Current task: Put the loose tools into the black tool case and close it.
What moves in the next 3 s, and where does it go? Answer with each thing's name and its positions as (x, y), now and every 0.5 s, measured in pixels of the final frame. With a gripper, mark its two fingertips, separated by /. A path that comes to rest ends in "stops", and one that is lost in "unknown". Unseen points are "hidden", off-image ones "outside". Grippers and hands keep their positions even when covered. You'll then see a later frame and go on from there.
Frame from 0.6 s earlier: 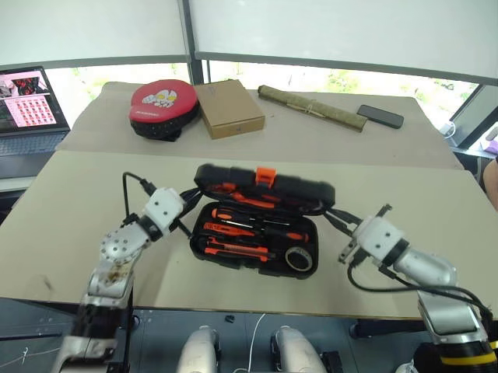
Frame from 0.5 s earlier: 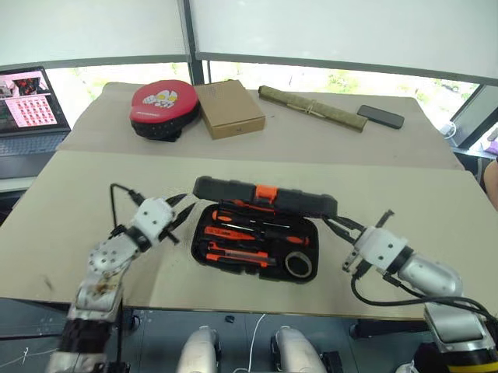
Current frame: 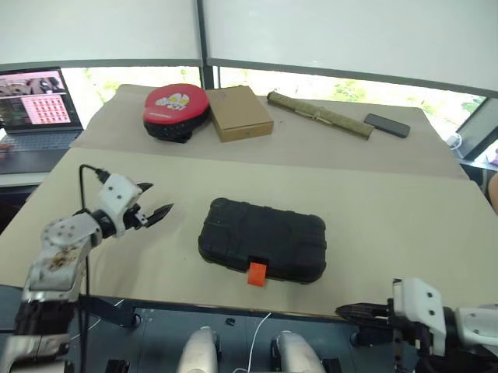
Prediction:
black tool case with orange latch: (262, 240) (262, 240) (269, 236) (274, 233) (274, 233) (272, 229) (268, 225)
left gripper: (153, 184)/(174, 204) (223, 194)/(222, 197) (244, 212)/(243, 216) (265, 228)/(265, 231) (268, 227)/(267, 230) (272, 227)/(271, 230) (273, 228)/(272, 231)
right gripper: (336, 309)/(336, 312) (304, 284)/(304, 286) (306, 277)/(306, 279) (304, 270)/(304, 272) (295, 269)/(295, 271) (290, 262)/(290, 264) (291, 252)/(291, 254)

